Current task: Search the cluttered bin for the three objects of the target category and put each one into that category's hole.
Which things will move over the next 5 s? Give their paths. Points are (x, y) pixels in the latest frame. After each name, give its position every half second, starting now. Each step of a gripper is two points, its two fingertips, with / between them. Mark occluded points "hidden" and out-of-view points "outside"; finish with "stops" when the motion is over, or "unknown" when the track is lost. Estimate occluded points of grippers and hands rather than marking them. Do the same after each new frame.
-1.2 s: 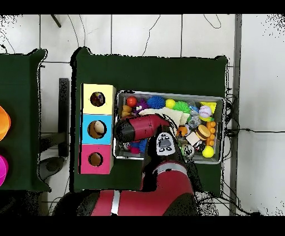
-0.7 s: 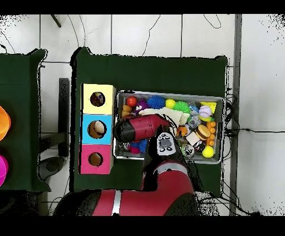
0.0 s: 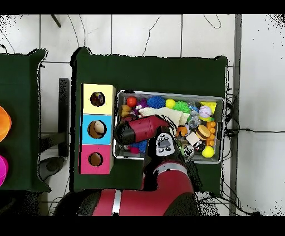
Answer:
purple plush toy: (141, 106) (141, 107) (141, 108) (142, 108) (145, 108) (146, 110) (146, 110) (142, 113) (133, 116) hidden hidden
cream cloth: (164, 118) (164, 118) (167, 118) (169, 118) (171, 118) (172, 118) (171, 118) (169, 118) (165, 119) stops
multicolored patterned toy: hidden hidden (138, 118) (139, 116) (140, 115) (142, 116) (142, 117) (138, 121) (130, 124) (133, 120) (132, 118)
gripper: (135, 116)/(136, 116) (136, 117)/(137, 117) (142, 116)/(142, 116) (140, 112)/(140, 112) (141, 112)/(142, 112) (143, 114)/(144, 114) (143, 115)/(143, 115) (138, 119)/(139, 119) (129, 123)/(130, 123) (129, 124)/(138, 121) (129, 122)/(137, 120)

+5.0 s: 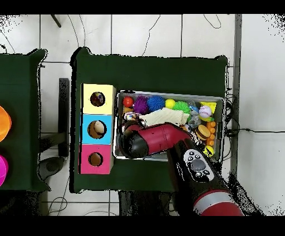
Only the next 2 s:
gripper: (128, 122)/(137, 120) (124, 122)/(132, 119) (121, 118)/(129, 115) (122, 112)/(130, 109) (134, 112)/(134, 112)

